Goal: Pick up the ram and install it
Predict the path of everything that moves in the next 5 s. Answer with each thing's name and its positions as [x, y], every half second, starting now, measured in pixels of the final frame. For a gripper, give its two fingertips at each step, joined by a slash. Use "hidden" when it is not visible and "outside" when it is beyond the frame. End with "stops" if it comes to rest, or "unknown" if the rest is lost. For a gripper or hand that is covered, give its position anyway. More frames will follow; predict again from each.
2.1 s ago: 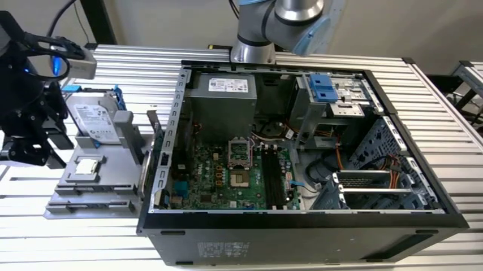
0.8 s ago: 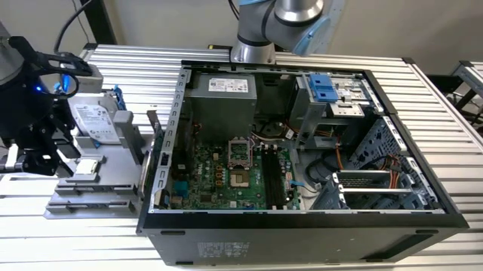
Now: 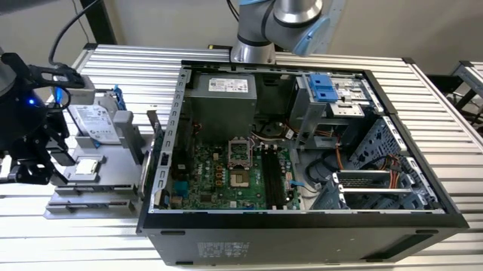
gripper: [69, 148]/[50, 194] [70, 153]/[52, 199] [71, 159]/[53, 206] [73, 162]/[56, 209] [74, 163]/[57, 210] [74, 164]/[57, 211] [75, 165]/[58, 211] [77, 168]/[61, 214] [76, 172]/[60, 218] [77, 175]/[62, 220] [79, 176]/[65, 221]

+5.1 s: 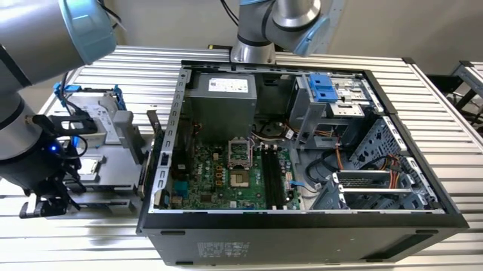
RAM stick: [91, 206] [91, 206] [91, 206] [91, 206] [91, 206] [91, 206] [89, 203] [86, 199] [82, 195] [77, 190] [73, 184]
gripper: [79, 176]/[65, 221] [81, 178]/[67, 222] [83, 179]/[70, 223] [83, 180]/[70, 223] [83, 180]/[70, 223] [80, 203]/[80, 203] [79, 203]/[79, 203] [74, 198]/[74, 198] [69, 193]/[69, 193] [65, 188]/[65, 188] [58, 181]/[58, 181]

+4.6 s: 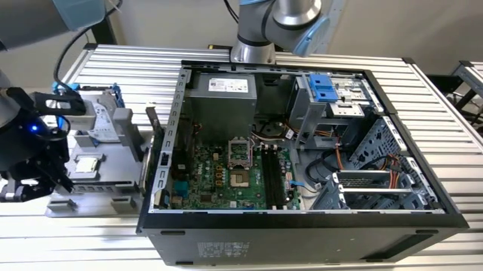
RAM stick: [76, 189] [72, 182] [68, 177] [61, 167] [57, 158] [47, 148] [38, 137] [31, 128] [30, 123] [45, 123] [63, 123]
gripper: [64, 187]/[64, 187] [57, 180]/[57, 180] [50, 172]/[50, 172] [42, 164]/[42, 164] [34, 155]/[34, 155] [25, 145]/[25, 145] [15, 134]/[15, 134] [4, 122]/[4, 122] [9, 121]/[9, 121] [30, 121]/[30, 121] [50, 122]/[50, 122]

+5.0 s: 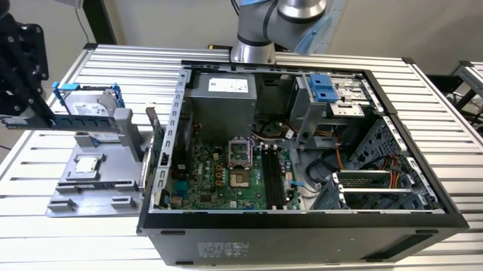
RAM stick: [63, 123] [83, 123] [103, 123] [124, 123] [145, 124] [164, 124] [183, 124] [201, 124] [219, 124] [237, 125] [257, 125]
gripper: [50, 122]/[50, 122] [70, 122]/[70, 122] [89, 122]/[89, 122] [113, 123]/[113, 123] [136, 123]/[136, 123] [154, 123]/[154, 123] [173, 124]/[173, 124] [192, 124]/[192, 124] [210, 124]/[210, 124] [228, 125]/[228, 125] [246, 125]/[246, 125]

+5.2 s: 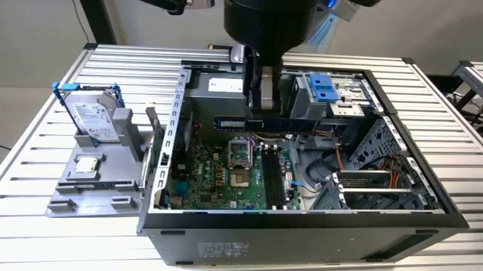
RAM stick: [267, 125] [283, 126] [299, 126] [316, 126] [320, 120] [323, 115] [317, 103] [313, 91] [310, 82] [309, 78] [309, 78]
gripper: [253, 125]/[253, 125] [270, 125]/[270, 125] [288, 125]/[288, 125] [305, 126]/[305, 126] [311, 125]/[311, 125] [307, 112]/[307, 112] [303, 101]/[303, 101] [300, 91]/[300, 91] [297, 82]/[297, 82] stops

